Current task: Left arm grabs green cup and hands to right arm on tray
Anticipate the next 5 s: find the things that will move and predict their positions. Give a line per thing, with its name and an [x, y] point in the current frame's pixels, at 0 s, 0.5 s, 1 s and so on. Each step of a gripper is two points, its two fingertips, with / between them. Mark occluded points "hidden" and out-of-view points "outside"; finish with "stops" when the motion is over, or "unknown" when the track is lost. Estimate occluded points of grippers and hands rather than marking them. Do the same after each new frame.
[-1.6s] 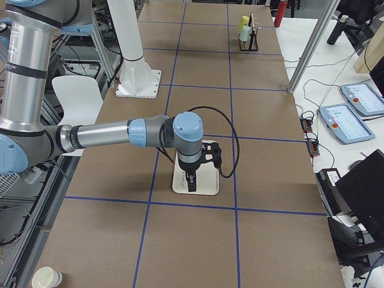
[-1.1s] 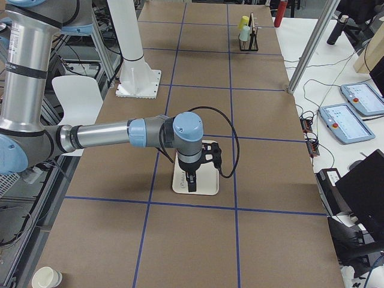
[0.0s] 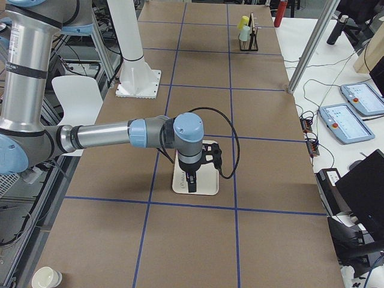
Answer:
robot's left gripper: outside outside [237, 5]/[233, 9] [244, 15]/[241, 20] [245, 21]/[242, 28] [244, 25]/[242, 32] [246, 28]/[243, 34] stops

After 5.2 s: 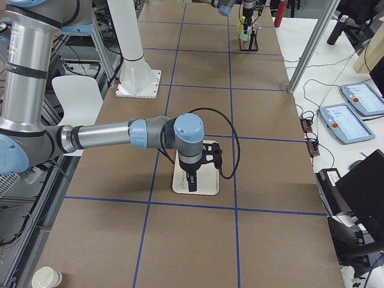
pale green cup: [245, 33] [246, 27] [247, 22] [247, 21] [247, 21] [234, 25] [220, 29] [208, 32] [202, 30] [195, 28] [194, 28]
robot's left gripper: [246, 30]/[244, 35] [247, 27]/[245, 32] [247, 18]/[246, 22] [247, 12]/[246, 17] [245, 18]/[246, 21] [230, 29]/[231, 31] [215, 35]/[216, 34] [207, 34]/[209, 30] [198, 32]/[200, 26] [195, 31]/[198, 23] [193, 27]/[197, 17]
robot's right gripper: [190, 167]/[192, 187] [190, 167]/[192, 187] [190, 167]/[193, 187] [194, 157]/[195, 178] [207, 139]/[205, 159] [213, 115]/[209, 135] [220, 91]/[216, 110] [221, 60]/[219, 79] [209, 39]/[208, 58] [195, 26]/[196, 44] [190, 21]/[191, 38]

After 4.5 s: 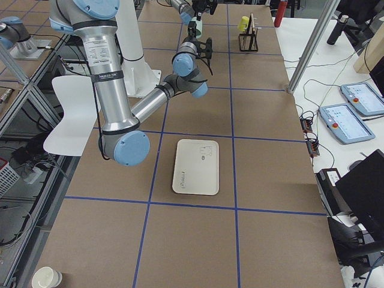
robot's right gripper: [195, 26]/[195, 44] [190, 20]/[191, 38] [192, 18]/[193, 36] [195, 14]/[195, 32] [194, 14]/[193, 32] [194, 14]/[194, 31] [194, 16]/[194, 29] [194, 16]/[194, 29] [194, 18]/[194, 28] [195, 23]/[195, 25] [195, 26]/[195, 26]

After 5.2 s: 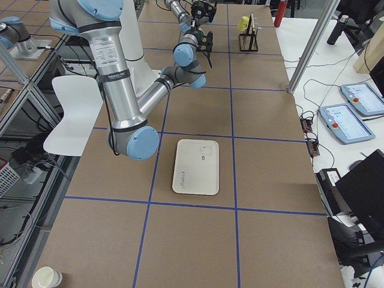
pale green cup: [196, 36] [207, 48] [217, 59] [216, 81] [213, 104] [209, 124] [203, 137] [198, 149] [198, 153] [199, 155] [199, 160]
robot's left gripper: [193, 35]/[197, 21] [197, 40]/[201, 28] [205, 47]/[209, 38] [213, 44]/[217, 39] [217, 43]/[219, 41] [219, 40]/[219, 41] [223, 33]/[221, 35] [225, 21]/[222, 25] [223, 8]/[219, 13] outside/[219, 1] outside/[219, 0]
robot's right gripper: [197, 28]/[197, 29] [208, 39]/[208, 39] [218, 54]/[218, 55] [221, 80]/[221, 80] [218, 102]/[217, 102] [209, 118]/[209, 118] [202, 132]/[202, 133] [197, 142]/[197, 142] [197, 146]/[197, 146] [199, 148]/[199, 148] [201, 153]/[201, 154]

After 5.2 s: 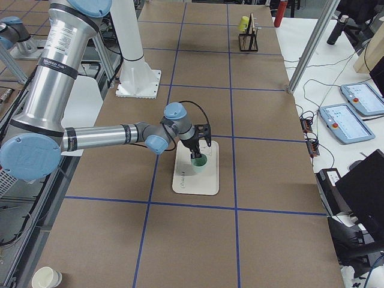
robot's left gripper: outside/[218, 0] outside/[218, 0] outside/[218, 0] outside/[218, 0] outside outside outside outside stops
robot's right gripper: [200, 156]/[200, 157] [197, 156]/[197, 157] [195, 148]/[195, 159] [198, 145]/[198, 161] [200, 153]/[202, 170] [194, 171]/[198, 190] [181, 191]/[185, 211] [181, 194]/[183, 214] [187, 188]/[190, 209] [188, 178]/[190, 199] [189, 177]/[191, 198]

